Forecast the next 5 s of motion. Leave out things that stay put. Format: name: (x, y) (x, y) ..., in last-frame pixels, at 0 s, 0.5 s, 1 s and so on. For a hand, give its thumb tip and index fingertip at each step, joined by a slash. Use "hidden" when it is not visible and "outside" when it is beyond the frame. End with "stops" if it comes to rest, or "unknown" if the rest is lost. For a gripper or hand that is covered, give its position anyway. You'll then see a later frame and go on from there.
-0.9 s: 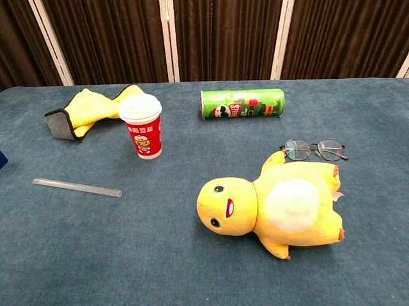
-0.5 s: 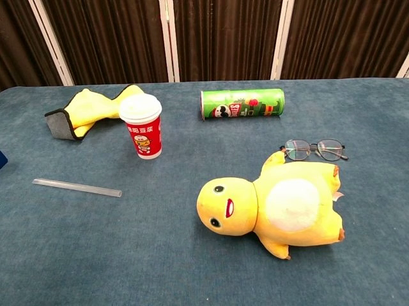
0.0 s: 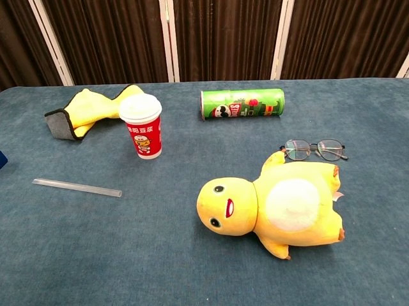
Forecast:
clear plastic straw: (77, 187) (77, 187) (77, 187) (77, 187) (74, 189) (73, 176) (91, 111) (124, 45) (132, 44) (131, 57) (132, 69)
five-fingered robot hand: outside outside (43, 177)/(56, 164) (75, 190)/(86, 180) (77, 195)/(84, 186) (80, 184)/(84, 176) (94, 115)/(95, 105) (127, 39)/(124, 29) (135, 36)/(132, 27) (133, 49)/(131, 42) (134, 63)/(134, 56)

